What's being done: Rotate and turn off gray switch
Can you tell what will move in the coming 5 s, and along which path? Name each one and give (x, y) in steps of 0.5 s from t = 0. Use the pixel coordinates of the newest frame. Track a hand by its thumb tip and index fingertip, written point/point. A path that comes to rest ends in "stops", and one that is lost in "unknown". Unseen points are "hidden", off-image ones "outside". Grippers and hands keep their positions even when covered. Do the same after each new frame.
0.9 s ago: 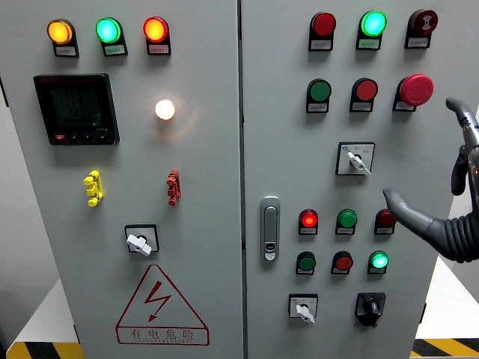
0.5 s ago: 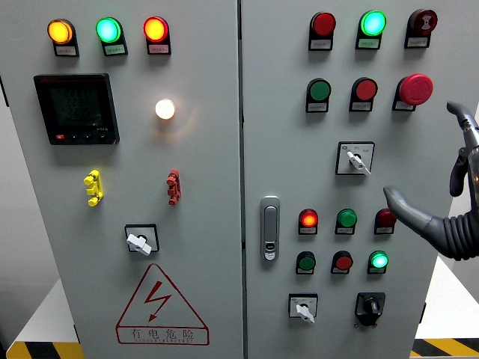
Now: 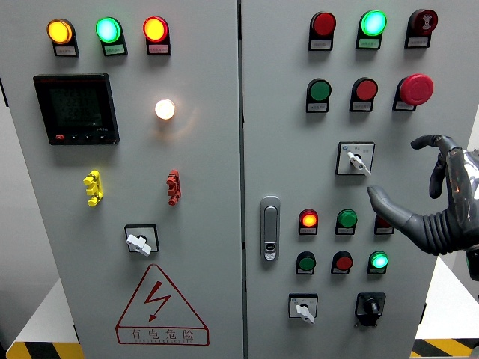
gray robot hand: (370, 188)/(413, 145) (354, 190)/(391, 169) (349, 187)/(386, 170) (344, 185)/(381, 169) (341, 184)/(376, 169) (335, 182)/(371, 169) (333, 177)/(367, 167) (339, 170)/(365, 166) (347, 160)/(363, 167) stops

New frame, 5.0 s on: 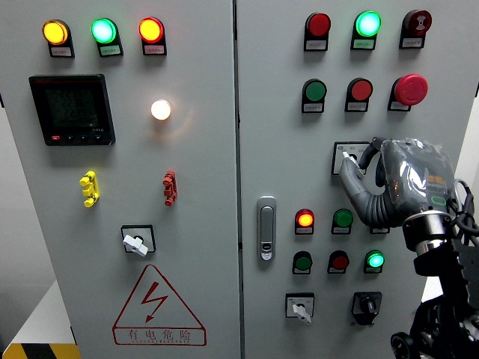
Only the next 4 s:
gray robot hand: (347, 160)/(362, 167) (349, 159)/(363, 173) (351, 159)/(364, 177) (345, 164)/(362, 177) (329, 176)/(363, 175) (333, 182)/(370, 163) (343, 190)/(382, 160) (354, 197)/(397, 147) (360, 213)/(410, 128)

